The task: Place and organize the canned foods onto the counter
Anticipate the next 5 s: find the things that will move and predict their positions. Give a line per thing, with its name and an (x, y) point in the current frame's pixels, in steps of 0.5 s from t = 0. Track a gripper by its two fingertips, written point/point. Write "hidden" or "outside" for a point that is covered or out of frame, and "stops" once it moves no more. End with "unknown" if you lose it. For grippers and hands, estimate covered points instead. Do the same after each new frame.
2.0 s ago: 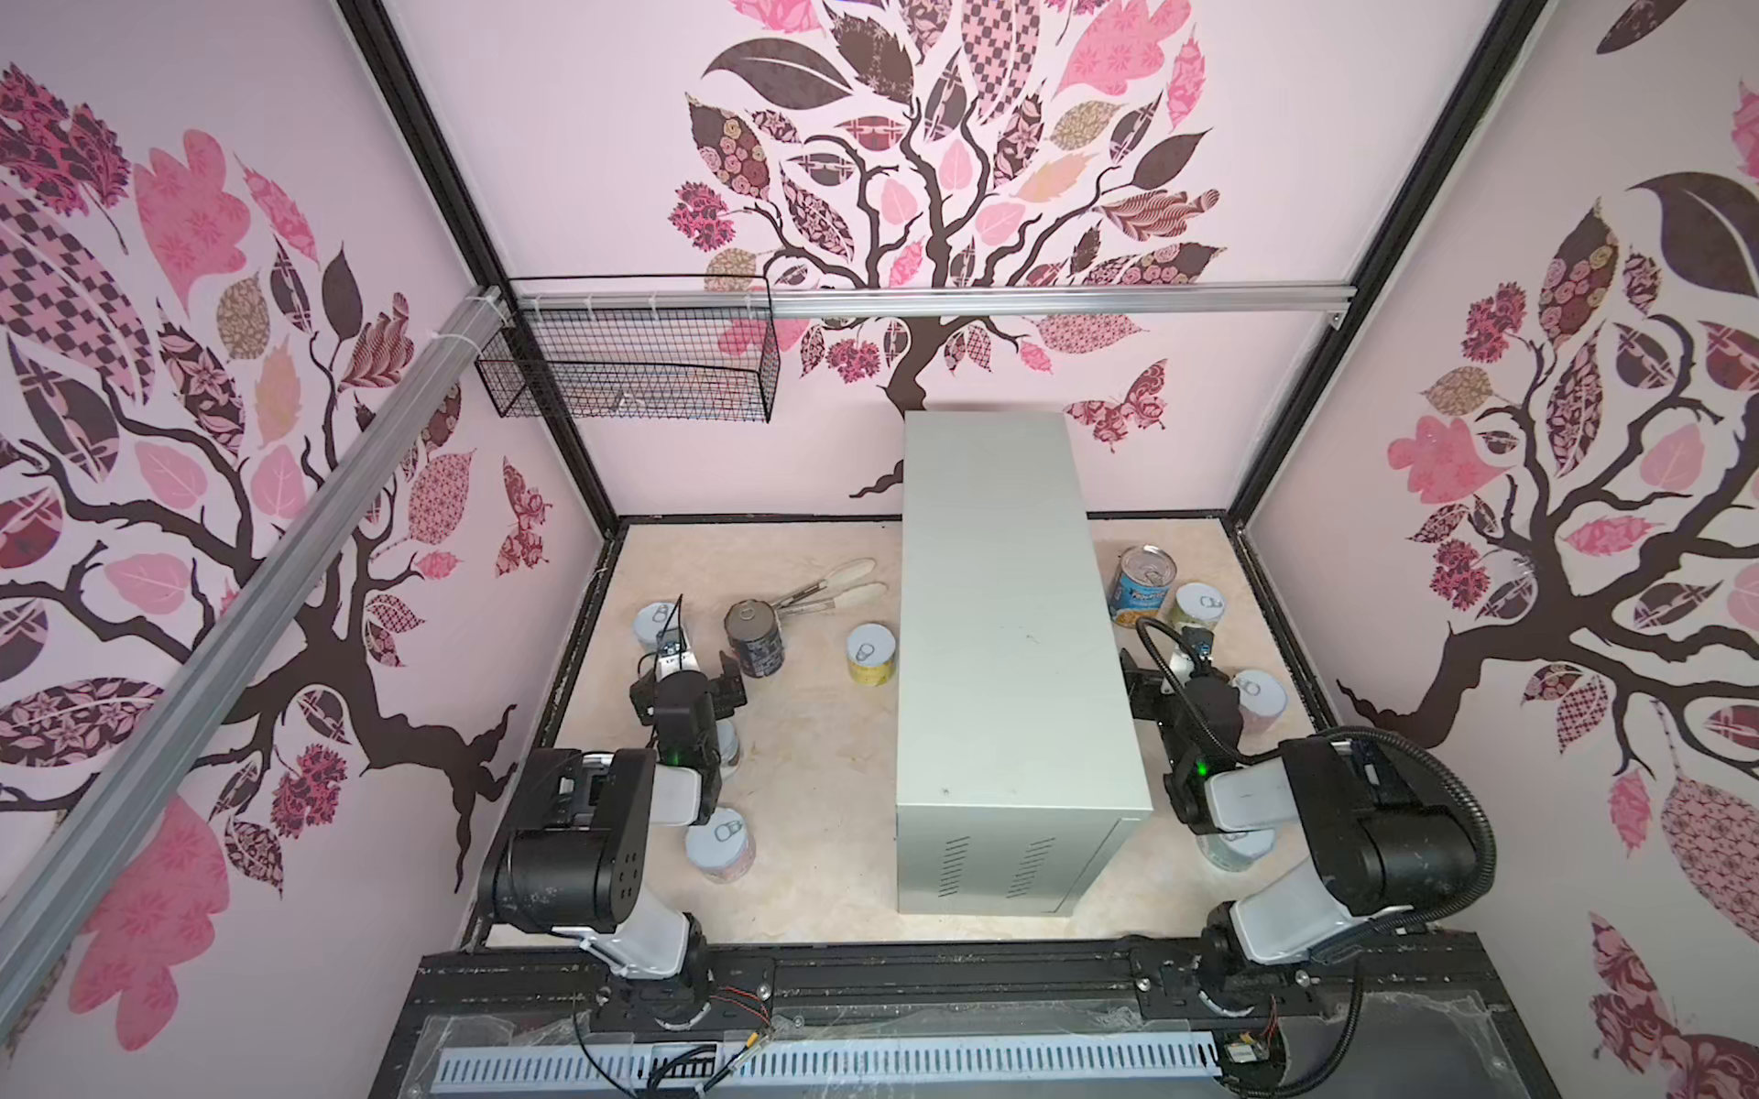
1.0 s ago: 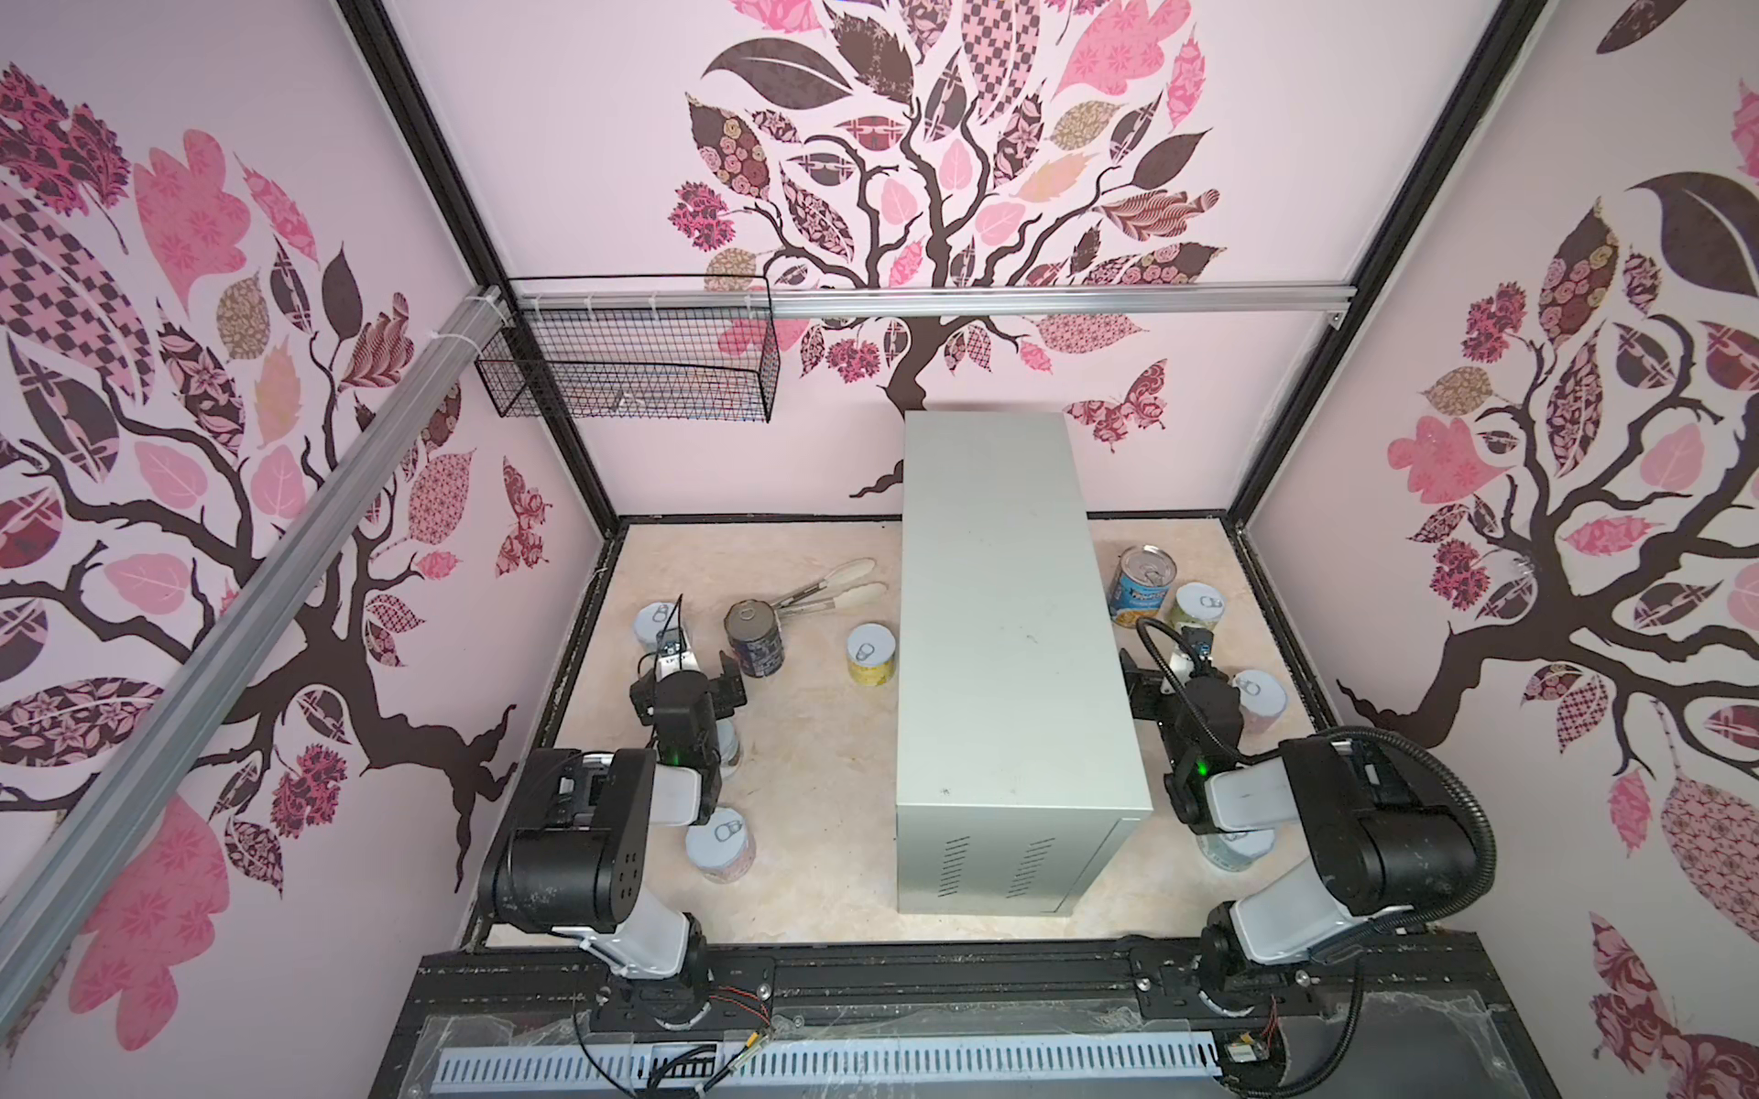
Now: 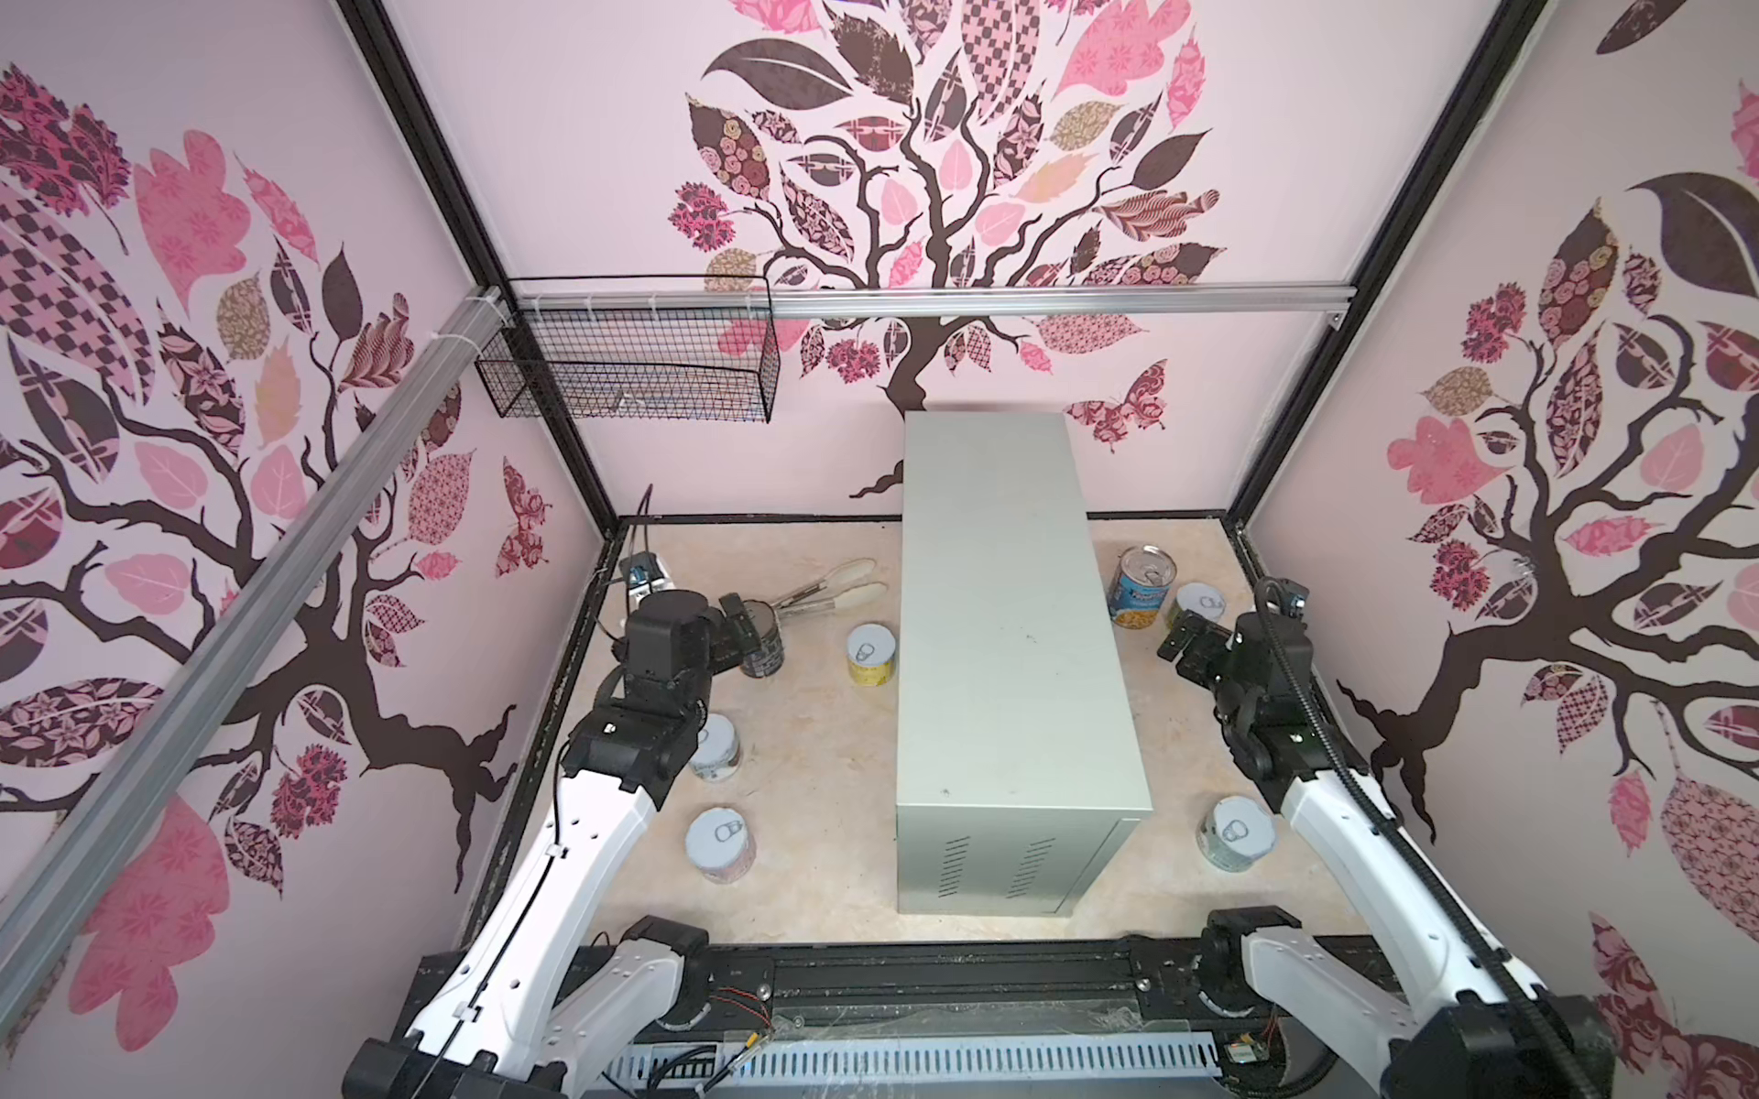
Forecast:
large light-blue soup can: (1141, 585) (1140, 585) (1138, 585) (1135, 585) (1133, 585) (1132, 585) (1132, 596) (1157, 580) (1171, 526) (1163, 488) (1115, 493)
left gripper: (649, 604)/(737, 596) (725, 609)/(796, 625) (742, 626)/(815, 640) (759, 643)/(833, 655) (761, 643)/(836, 652) (759, 646)/(836, 657) (772, 662)/(847, 670) (770, 676)/(836, 676) (761, 689)/(831, 690) (764, 698)/(835, 701) (774, 698)/(843, 704)
right gripper: (1179, 613)/(1256, 621) (1146, 592)/(1214, 598) (1127, 576)/(1193, 584) (1107, 560)/(1171, 571) (1103, 558)/(1166, 569) (1105, 558)/(1165, 569) (1105, 569)/(1165, 577) (1135, 558)/(1193, 563) (1149, 508)/(1205, 495) (1142, 473)/(1195, 442) (1086, 483)/(1140, 452)

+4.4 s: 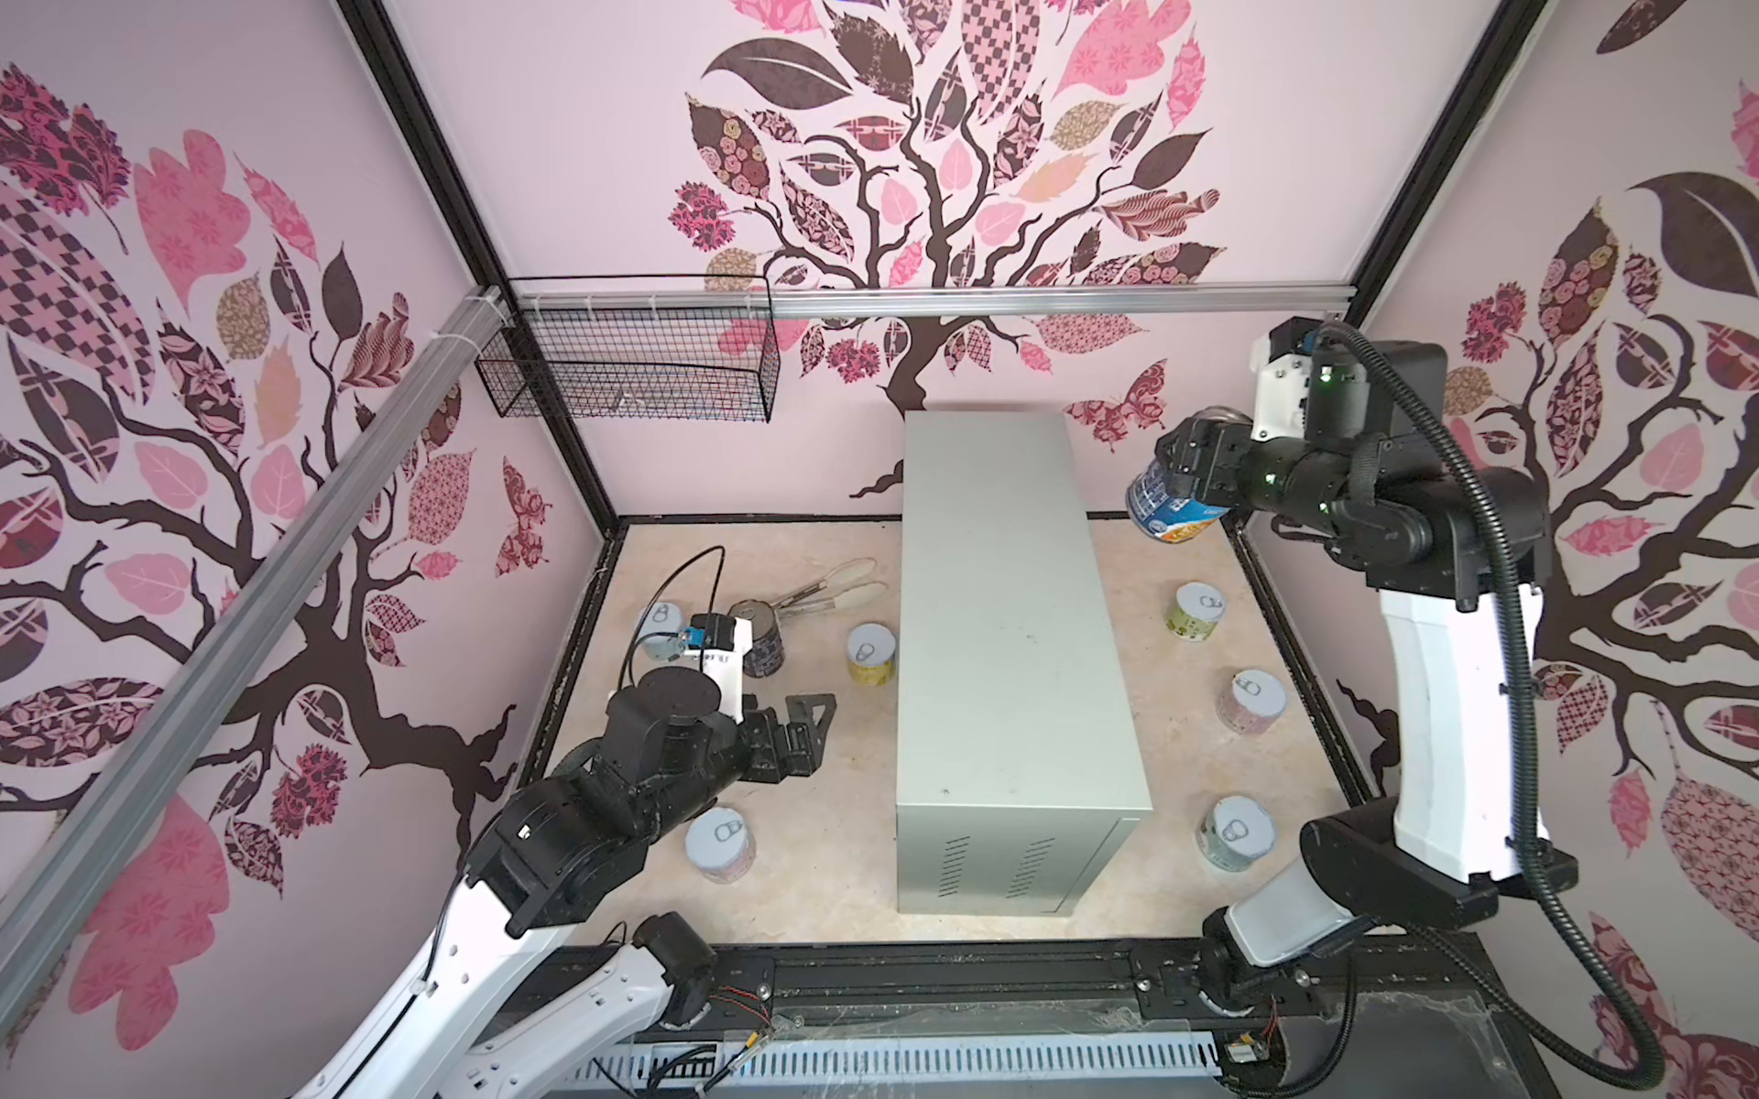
large light-blue soup can: (1176, 486) (1128, 492) (1079, 497) (1031, 503) (1029, 502) (1033, 500) (1033, 498) (1018, 486) (1026, 451) (1033, 422) (1035, 407)
left gripper: (761, 698)/(833, 701) (771, 698)/(841, 703) (781, 698)/(849, 706) (792, 698)/(858, 709) (786, 698)/(852, 708) (768, 696)/(837, 702) (773, 688)/(842, 693) (781, 682)/(850, 688) (790, 676)/(859, 682) (788, 668)/(856, 673) (780, 660)/(849, 665)
right gripper: (1157, 470)/(1209, 440) (1101, 480)/(1154, 450) (1045, 490)/(1099, 460) (989, 500)/(1044, 470) (995, 506)/(1052, 475) (1025, 543)/(1094, 505) (1011, 536)/(1080, 499) (991, 516)/(1058, 486) (998, 476)/(1064, 456) (1007, 448)/(1072, 432) (1009, 434)/(1072, 418)

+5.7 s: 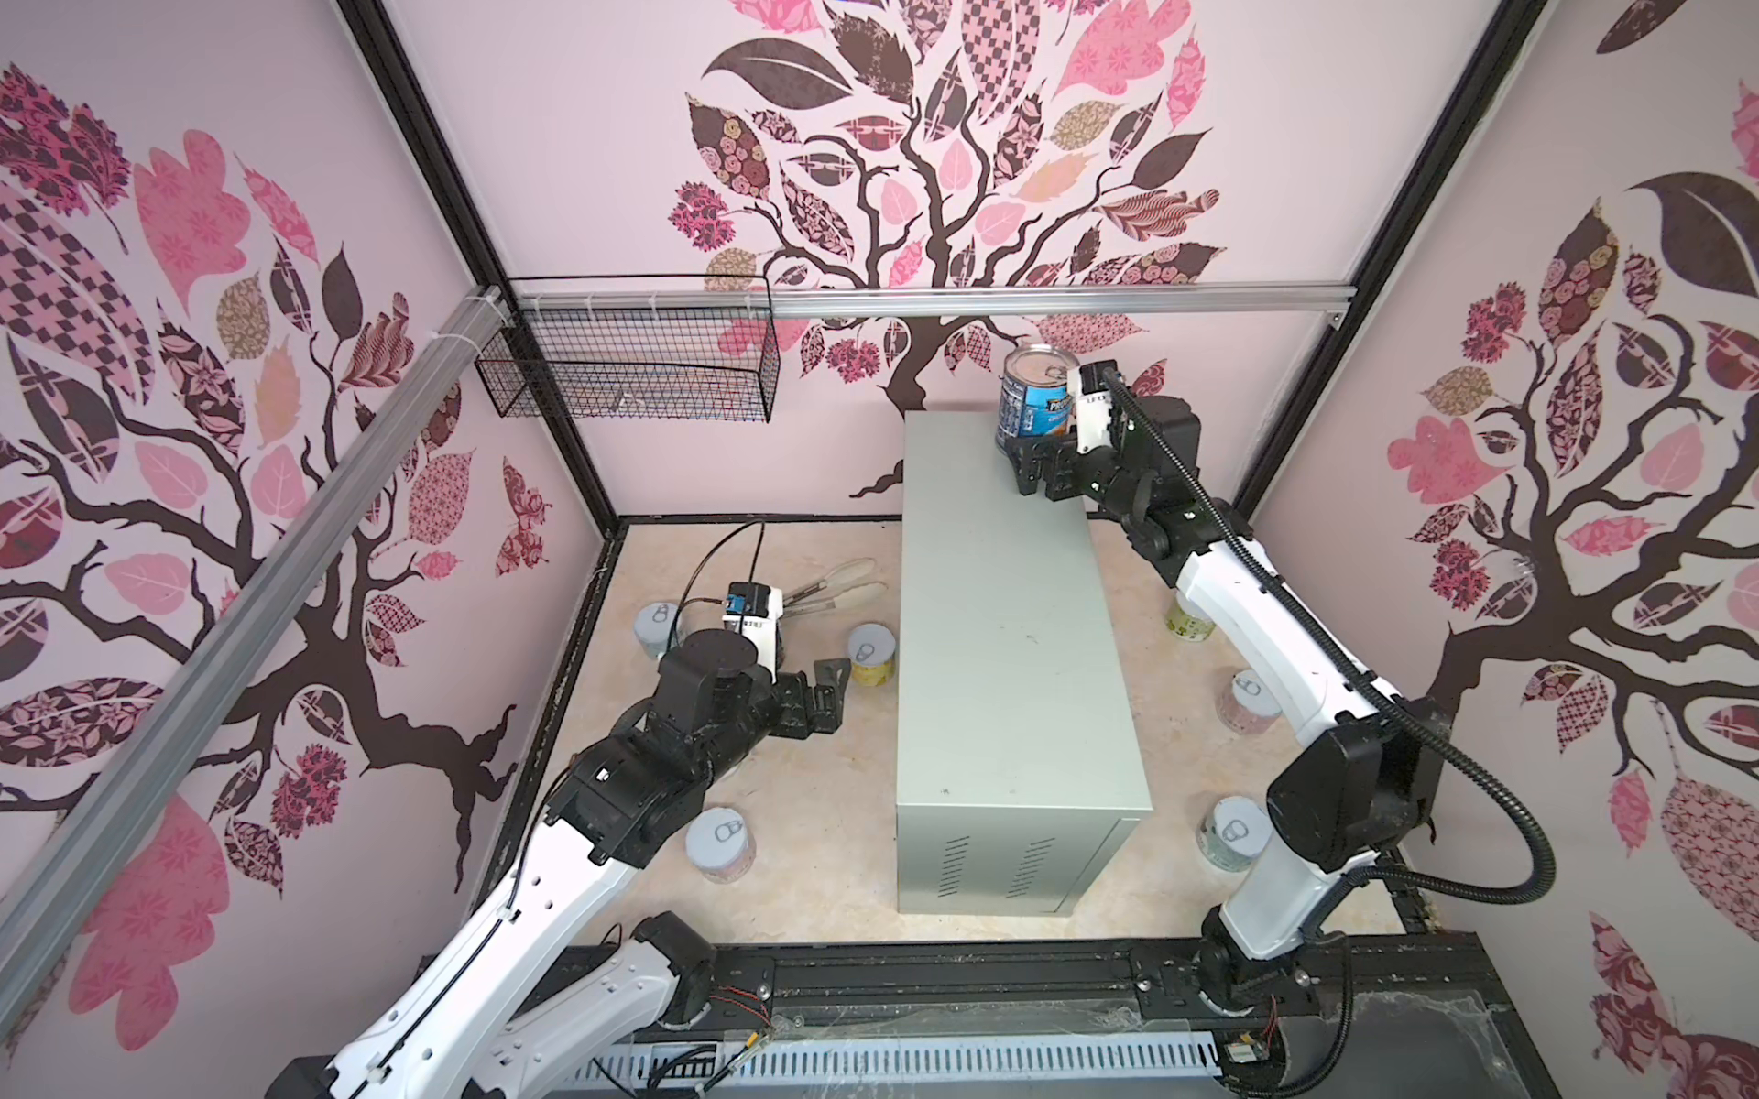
left gripper: (780, 657)/(849, 662) (742, 668)/(811, 670) (747, 655)/(814, 666) (753, 642)/(817, 662) (750, 628)/(814, 648) (745, 615)/(809, 630) (750, 609)/(816, 625) (748, 608)/(813, 620) (737, 610)/(799, 618) stops
right gripper: (1003, 451)/(1075, 429) (1053, 448)/(1119, 434) (1082, 545)/(1147, 542) (1112, 642)/(1176, 650) (1131, 713)/(1193, 720) (1133, 734)/(1193, 731) (1135, 742)/(1192, 736) stops

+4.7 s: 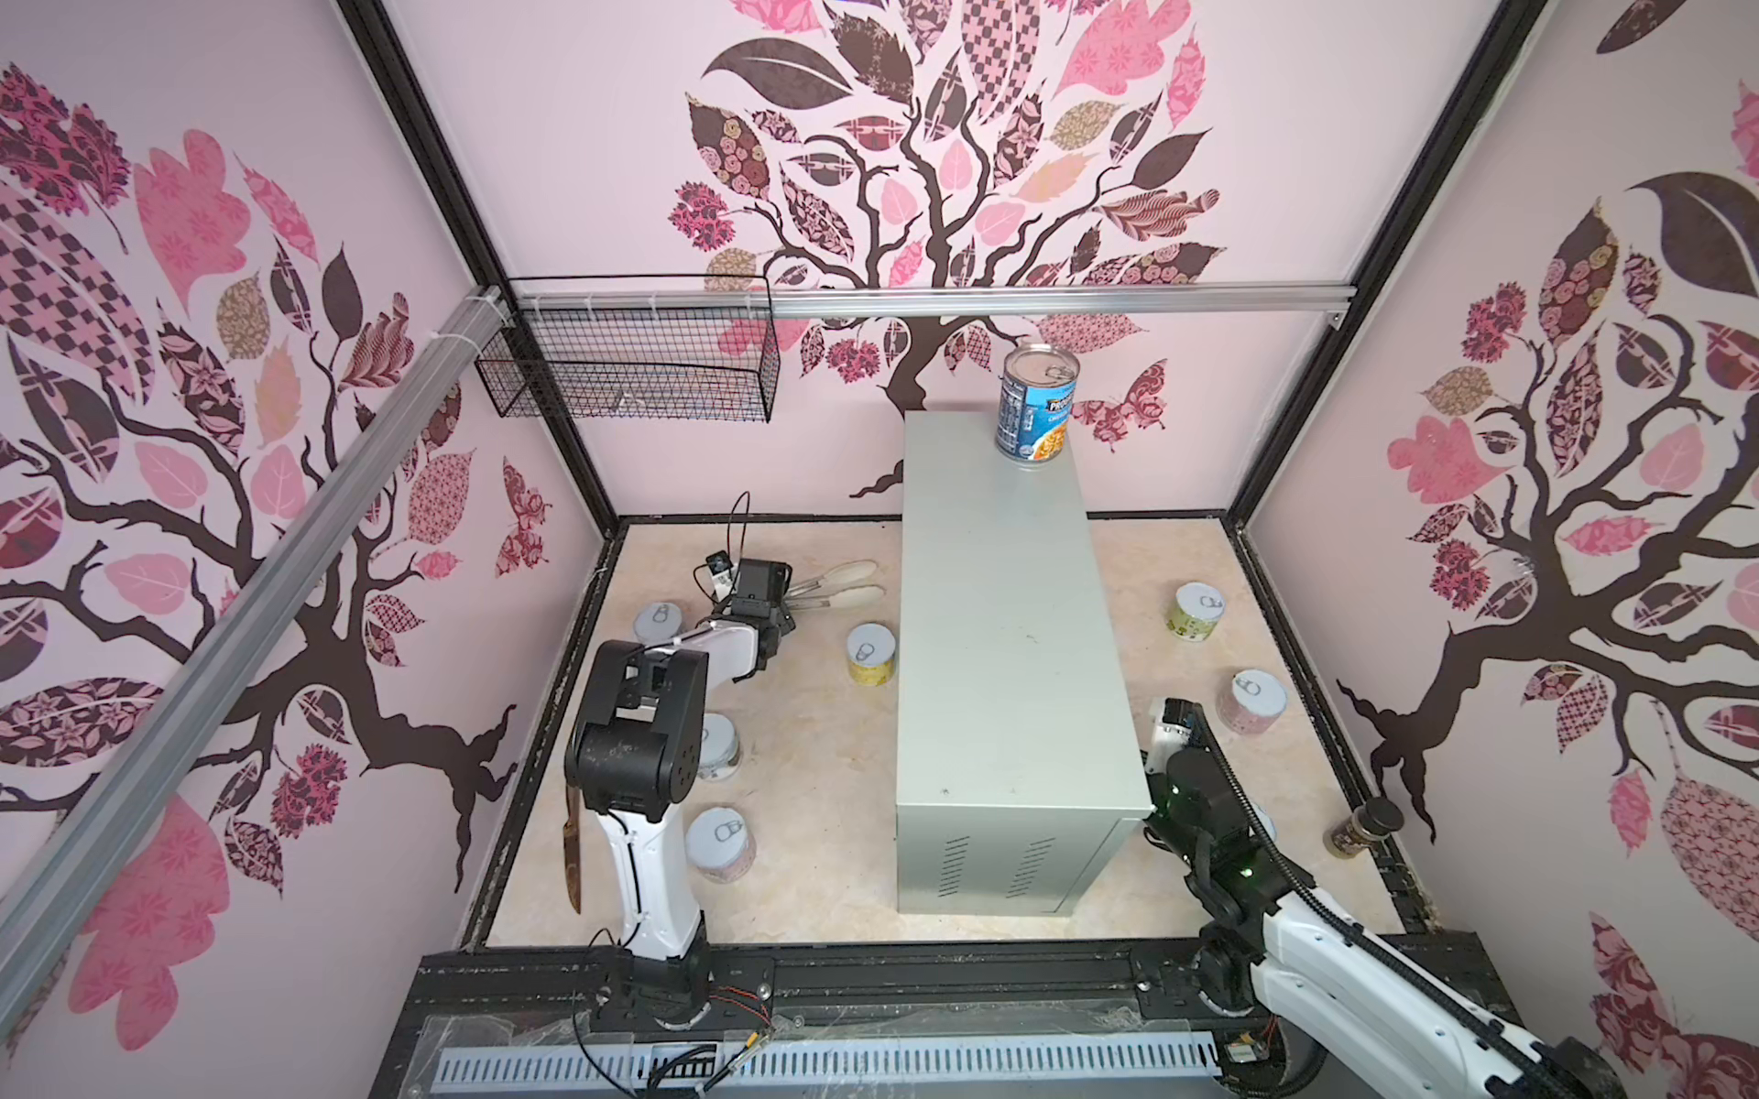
tall dark navy can: (761, 621) (758, 621) (756, 619) (756, 609) (746, 605) (769, 563) (830, 526) (908, 509) (953, 503) (971, 500) (969, 498)
left gripper: (734, 610)/(792, 621) (729, 613)/(789, 624) (725, 613)/(786, 624) (723, 603)/(788, 612) (711, 595)/(779, 603) (733, 556)/(806, 568) (796, 522)/(868, 537) (875, 506)/(943, 524) (920, 498)/(984, 518) (938, 490)/(1003, 509) (936, 477)/(994, 500)
right gripper: (1132, 756)/(1187, 747) (1132, 756)/(1187, 747) (1132, 754)/(1187, 746) (1132, 748)/(1187, 740) (1125, 731)/(1149, 706) (1128, 722)/(1126, 672) (1130, 713)/(1119, 656) (1130, 714)/(1119, 659) (1132, 724)/(1121, 669) (1135, 732)/(1124, 678) (1135, 736)/(1124, 683)

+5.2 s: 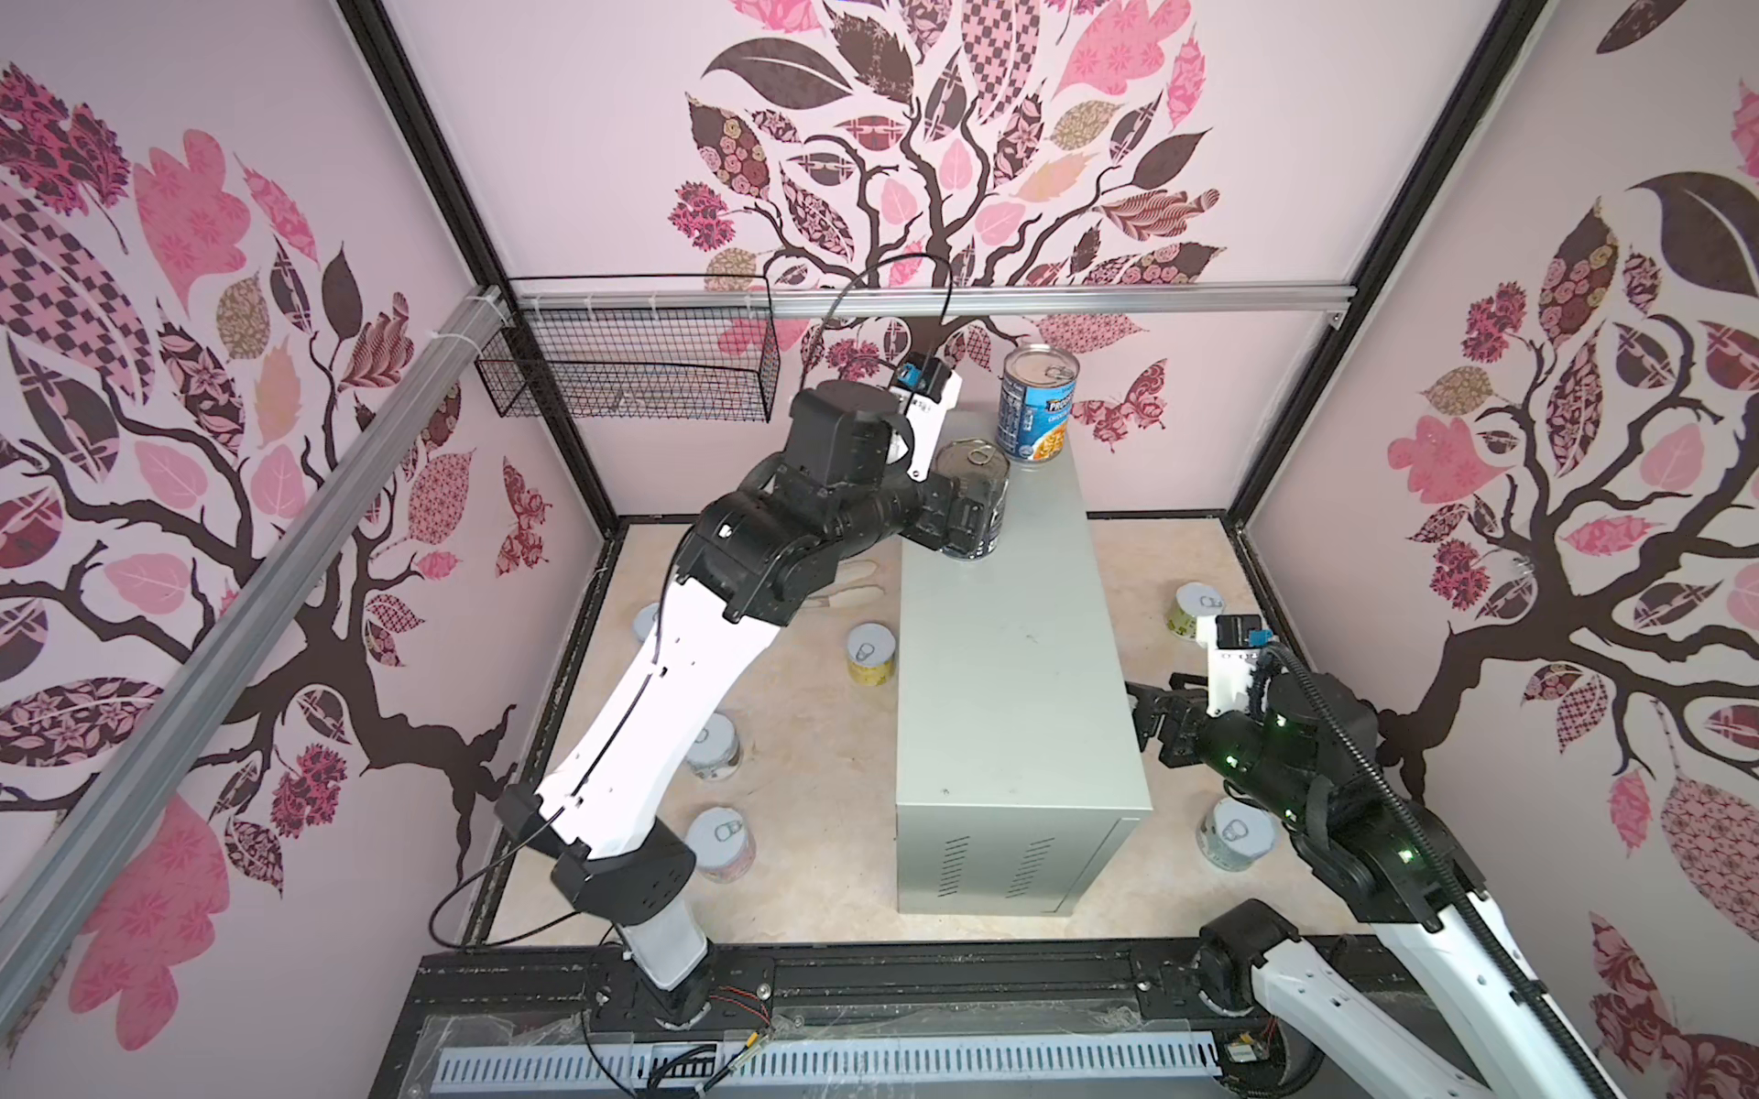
tall dark navy can: (967, 497) (967, 497) (967, 497) (968, 497) (970, 495) (965, 484) (969, 448) (976, 426) (957, 411) stops
left gripper: (934, 473)/(989, 497) (869, 514)/(951, 555) (901, 539)/(970, 577) (932, 525)/(1001, 555) (934, 507)/(1002, 531) (932, 489)/(1000, 511) (936, 456)/(1000, 476) (940, 435)/(1001, 454) (927, 422)/(985, 436) stops
right gripper: (1135, 736)/(1124, 684) (1146, 750)/(1127, 687) (1149, 767)/(1130, 703) (1149, 769)/(1130, 709) (1147, 767)/(1130, 707) (1138, 750)/(1124, 692) (1132, 736)/(1120, 683) stops

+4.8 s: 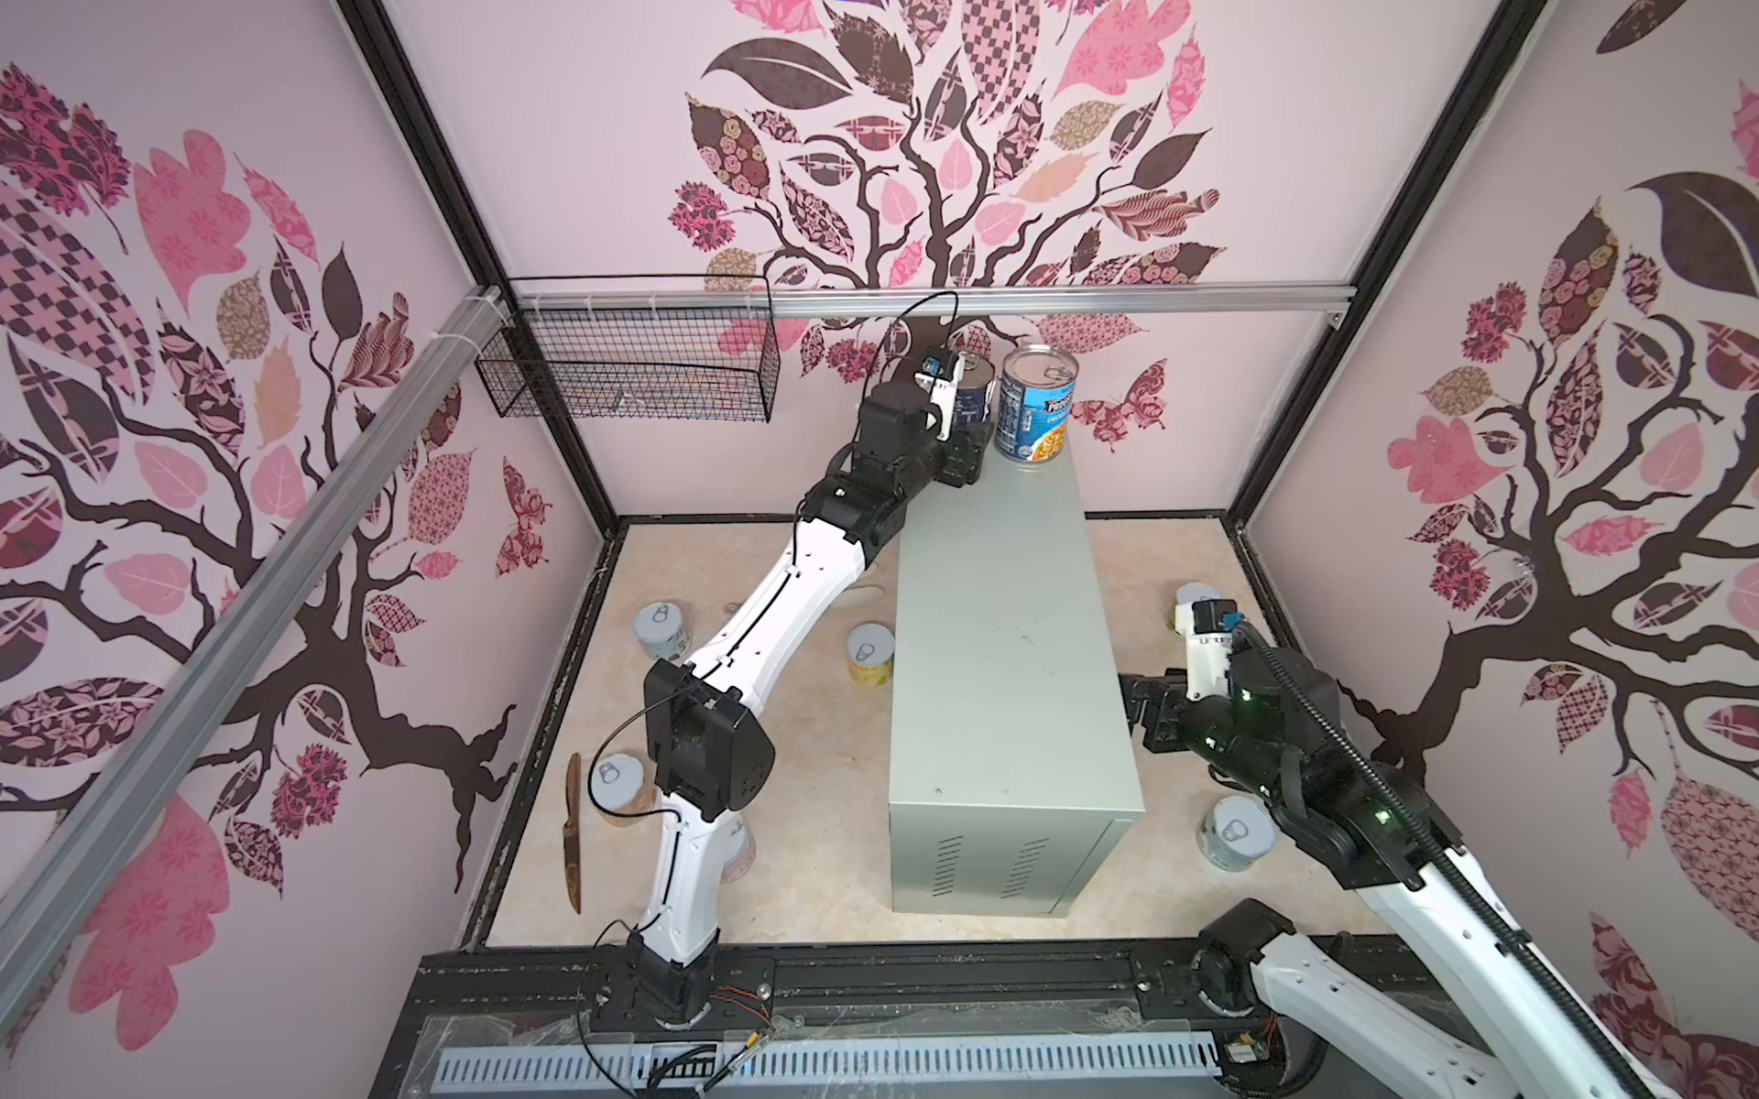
left gripper: (929, 418)/(989, 431) (929, 418)/(989, 431) (927, 418)/(992, 434) (900, 427)/(956, 451) (810, 543)/(872, 555) (756, 657)/(824, 661) (749, 713)/(816, 715) stops
right gripper: (1130, 728)/(1119, 676) (1130, 728)/(1119, 676) (1130, 728)/(1119, 676) (1127, 719)/(1116, 664) (1125, 695)/(1133, 647) (1124, 668)/(1154, 625) (1137, 625)/(1187, 596) (1151, 596)/(1212, 591) (1151, 594)/(1218, 601) (1150, 598)/(1218, 606) (1152, 605)/(1213, 618)

